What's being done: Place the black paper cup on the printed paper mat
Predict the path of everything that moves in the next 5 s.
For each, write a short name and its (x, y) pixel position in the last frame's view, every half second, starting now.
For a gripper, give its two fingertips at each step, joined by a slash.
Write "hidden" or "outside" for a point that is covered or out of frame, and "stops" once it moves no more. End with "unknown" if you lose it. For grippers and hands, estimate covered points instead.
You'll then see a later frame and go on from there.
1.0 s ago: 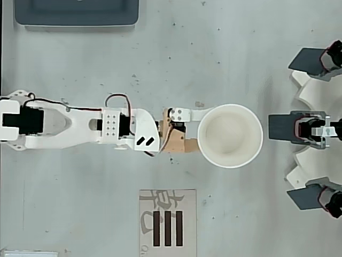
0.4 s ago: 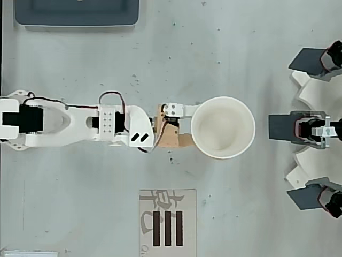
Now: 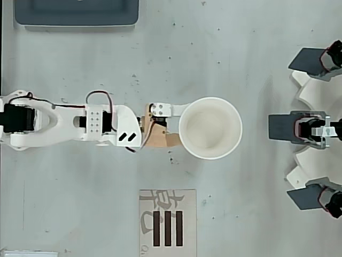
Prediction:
black paper cup with white interior: (209, 128) (186, 128) (159, 128) (155, 157) (150, 185) (145, 214) (153, 221) (161, 229) (169, 237) stops
gripper: (210, 130)/(210, 128) (187, 129)/(187, 128) (163, 129)/(163, 127) (153, 147)/(154, 146) (146, 183)/(146, 182) (152, 210)/(152, 208) (168, 227)/(169, 226) (173, 236)/(173, 235) (173, 234)/(173, 233) (170, 240)/(175, 233) (158, 242)/(182, 215)

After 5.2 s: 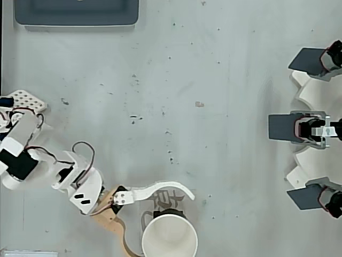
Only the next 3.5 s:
gripper: (150, 239)/(174, 211) (135, 239)/(158, 211) (124, 227)/(137, 209) (140, 179)/(145, 166) (168, 131)/(169, 118) (203, 127)/(203, 117) (224, 127)/(224, 119) (234, 127)/(234, 127)

